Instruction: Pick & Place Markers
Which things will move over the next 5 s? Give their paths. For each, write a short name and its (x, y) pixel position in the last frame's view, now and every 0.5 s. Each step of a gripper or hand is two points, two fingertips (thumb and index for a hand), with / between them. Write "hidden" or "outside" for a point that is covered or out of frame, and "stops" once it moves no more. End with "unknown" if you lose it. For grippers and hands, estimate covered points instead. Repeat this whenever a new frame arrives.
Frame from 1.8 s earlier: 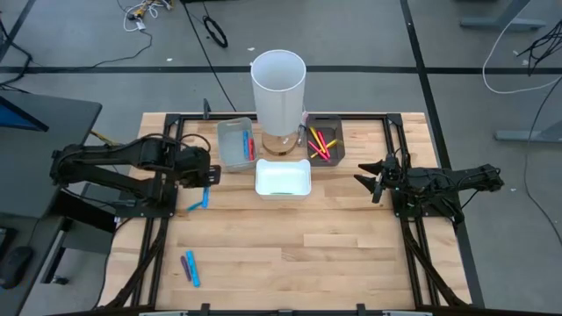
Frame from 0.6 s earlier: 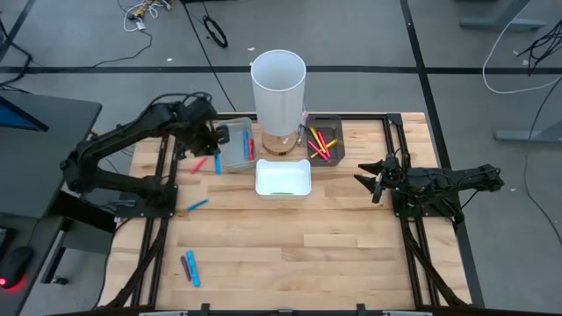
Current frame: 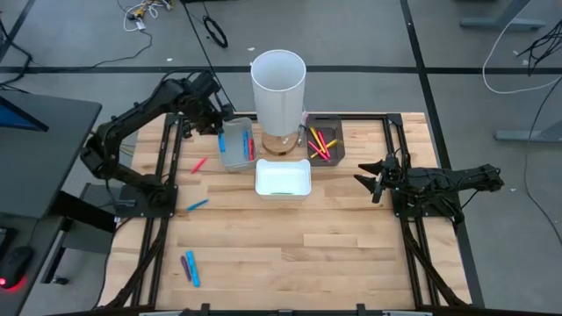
blue marker: (220, 139) (230, 139) (235, 141) (238, 144) stops
human hand: outside (167, 314)/(159, 311) (179, 314)/(170, 307) (193, 314)/(184, 301) (195, 314)/(186, 300) (187, 314)/(178, 306) (180, 314)/(171, 311) outside outside outside outside
robot's left gripper: (219, 134)/(223, 132) (229, 132)/(233, 131) (235, 138)/(239, 137) (239, 142)/(242, 141) (237, 143)/(243, 142) (234, 139)/(247, 135) (239, 139)/(252, 135) (231, 139)/(244, 137) (224, 135)/(238, 136) (216, 140)/(230, 144) (215, 153)/(226, 160)

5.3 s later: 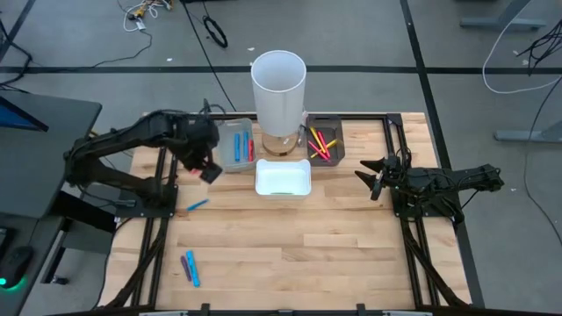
robot's left gripper: (204, 170)/(215, 179) (189, 194)/(204, 202) (179, 216)/(198, 216) (176, 230)/(195, 229) (175, 240)/(194, 241) (177, 252)/(195, 257) (192, 268)/(209, 271) (181, 261)/(198, 263) (189, 261)/(205, 262) (191, 260)/(205, 263) (197, 263)/(202, 264)

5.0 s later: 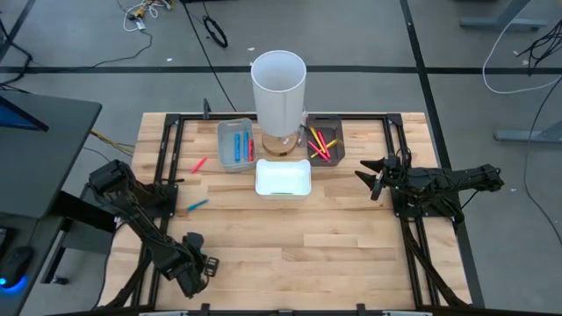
large light blue marker: hidden hidden (201, 256) (209, 248) (218, 233) (228, 209) (225, 200) (228, 179) (230, 158) (230, 139) (228, 134)
robot's left gripper: (197, 263)/(202, 264) (200, 261)/(204, 262) (203, 255)/(207, 256) (213, 245)/(216, 246) (221, 230)/(224, 232) (231, 200)/(235, 201) (228, 193)/(232, 194) (229, 173)/(232, 173) (230, 153)/(234, 153) (228, 131)/(232, 130) (227, 131)/(230, 130)

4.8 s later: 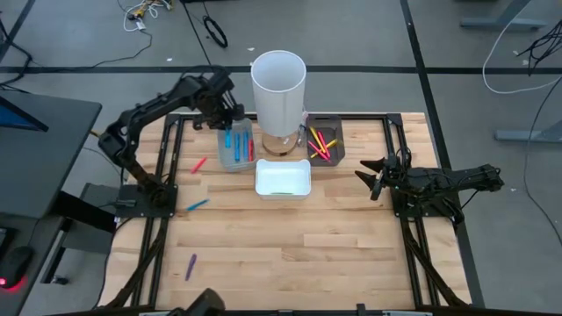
large light blue marker: (228, 133) (228, 135) (229, 141) (231, 146) (231, 148) stops
robot's left gripper: (227, 129)/(231, 128) (226, 132)/(230, 131) (228, 138)/(232, 137) (230, 144)/(234, 144) (230, 147)/(235, 146) (229, 147)/(239, 145) (233, 143)/(246, 141) (226, 138)/(239, 138) (216, 138)/(230, 140) (220, 151)/(230, 159) (205, 153)/(215, 161)

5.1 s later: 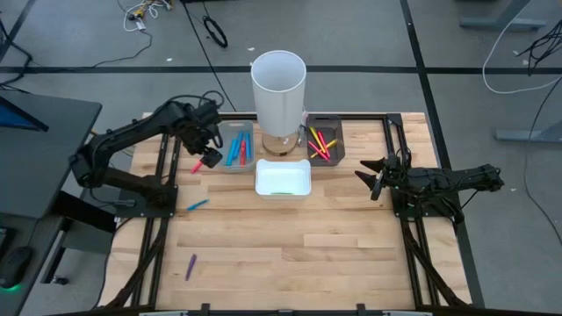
robot's left gripper: (203, 154)/(212, 162) (193, 151)/(203, 158) (192, 153)/(202, 160) (195, 153)/(206, 159) (197, 156)/(207, 163) (198, 156)/(208, 162) (198, 161)/(207, 167) (202, 164)/(203, 165) (201, 161)/(202, 162) stops

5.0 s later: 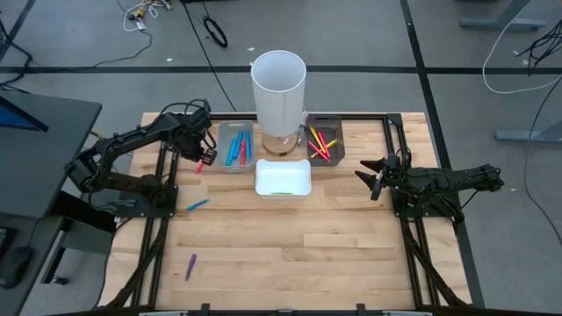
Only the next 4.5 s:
robot's left gripper: (198, 159)/(199, 159) (197, 158)/(206, 161) (199, 157)/(211, 161) (203, 153)/(214, 158) (198, 161)/(210, 165) (196, 160)/(207, 164) (198, 161)/(208, 166) (205, 165)/(206, 165) (203, 164)/(204, 165) (200, 161)/(202, 162)

